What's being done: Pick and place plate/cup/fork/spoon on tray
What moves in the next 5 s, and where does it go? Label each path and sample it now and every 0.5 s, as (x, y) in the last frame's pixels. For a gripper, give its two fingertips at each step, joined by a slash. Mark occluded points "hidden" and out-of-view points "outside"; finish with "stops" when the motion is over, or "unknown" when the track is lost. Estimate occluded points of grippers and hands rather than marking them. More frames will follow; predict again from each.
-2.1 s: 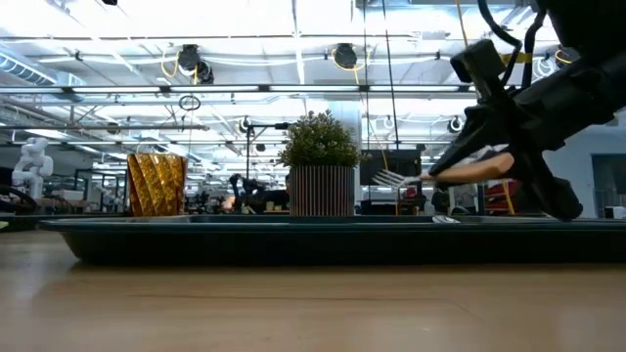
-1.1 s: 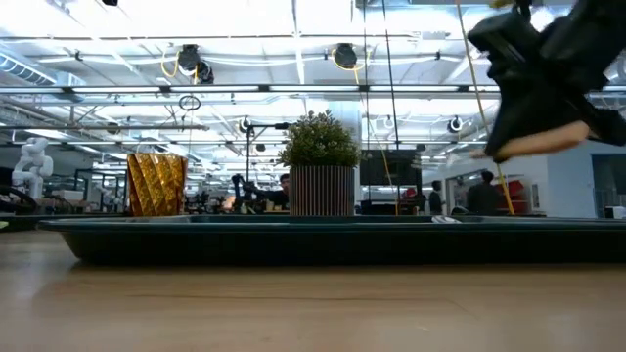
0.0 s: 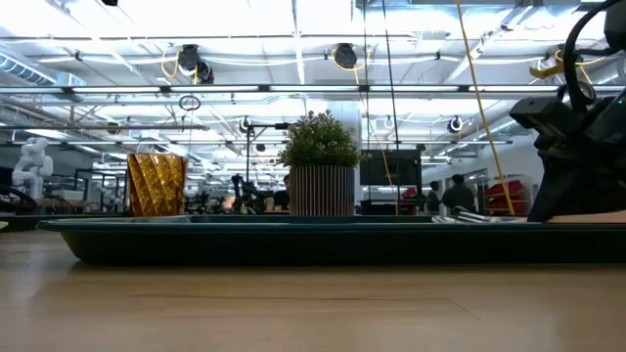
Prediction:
robot's right gripper: (528, 218)/(534, 223) (525, 218)/(535, 226) (520, 213)/(539, 228) (513, 180)/(528, 196) (442, 40)/(448, 59) outside (388, 49)/(398, 50) (455, 139)/(462, 139) (496, 173)/(507, 173) (526, 194)/(527, 194) (510, 208)/(510, 208)

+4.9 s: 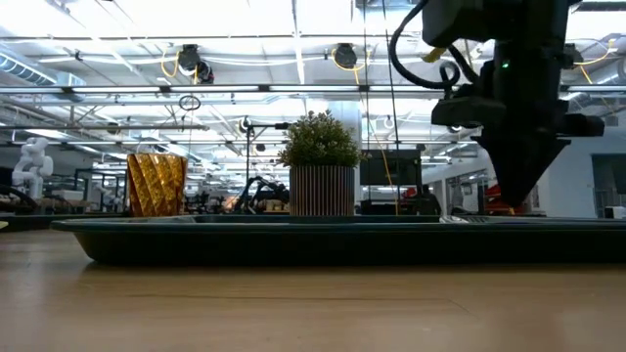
robot's right gripper: (510, 200)/(510, 200) (518, 227)/(518, 227) (509, 205)/(509, 205) (519, 210)/(519, 210) (521, 225)/(521, 225) (533, 229)/(533, 229) (528, 218)/(528, 218) (497, 201)/(497, 201) (479, 214)/(479, 214) stops

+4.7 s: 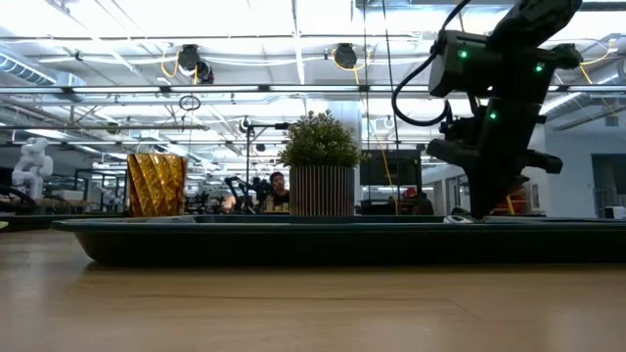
robot's right gripper: (478, 212)/(478, 212) (480, 211)/(480, 211) (474, 204)/(474, 204) (494, 220)/(494, 220) (484, 212)/(484, 212) (468, 202)/(468, 202) (468, 213)/(468, 213) (470, 214)/(470, 214) (468, 209)/(468, 209) (448, 173)/(448, 173) (488, 204)/(488, 204)

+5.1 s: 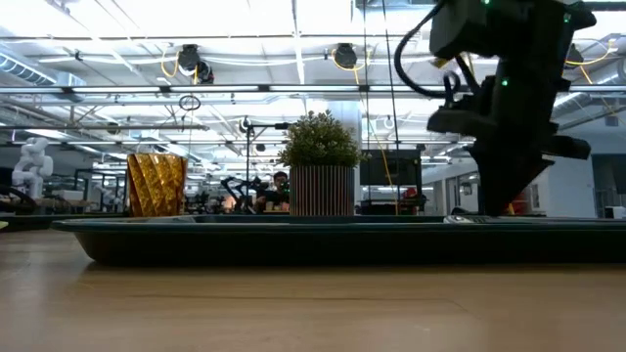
robot's left gripper: outside outside outside outside outside outside (156, 24)/(156, 18) (145, 94)/(146, 94) (144, 117)/(141, 114) (152, 151)/(141, 150) (140, 170)/(136, 170)
robot's right gripper: (493, 211)/(493, 211) (504, 221)/(504, 221) (512, 229)/(512, 229) (508, 220)/(508, 220) (420, 149)/(420, 149) (468, 155)/(468, 155) (405, 106)/(405, 106) outside outside outside outside

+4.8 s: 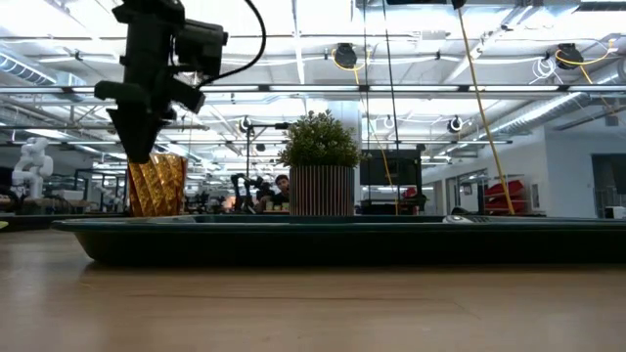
amber textured cup: (156, 190) (154, 173) (161, 152) (197, 142) (221, 163) (230, 178) (232, 184) (230, 191) stops
robot's left gripper: (146, 164)/(137, 164) (132, 177)/(132, 177) (169, 125)/(169, 125) (189, 121)/(189, 120) (219, 150)/(219, 150) (235, 150)/(235, 150) (232, 164)/(232, 164) (231, 167)/(230, 166) (224, 141)/(224, 139) (215, 77)/(214, 73) (55, 63)/(45, 55)
robot's right gripper: outside (387, 1)/(387, 1) (390, 6)/(390, 6) (390, 11)/(390, 11) (391, 14)/(391, 14) (398, 17)/(398, 17) (397, 17)/(397, 17) (397, 17)/(397, 17) (397, 19)/(397, 19) (398, 28)/(398, 28) (397, 26)/(397, 26)

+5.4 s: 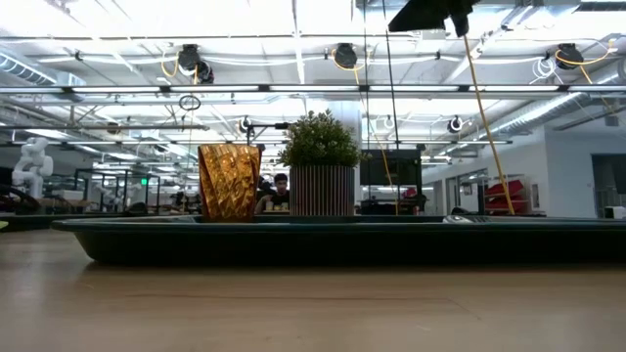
lime green plate: (2, 225) (2, 225) (2, 225) (2, 225) (5, 227) (12, 231) (21, 235) stops
robot's left gripper: outside outside outside outside outside outside (39, 228)/(33, 233) (84, 148)/(84, 146) (67, 117)/(68, 107) outside outside
robot's right gripper: (388, 27)/(388, 27) outside outside outside outside outside outside outside outside outside outside

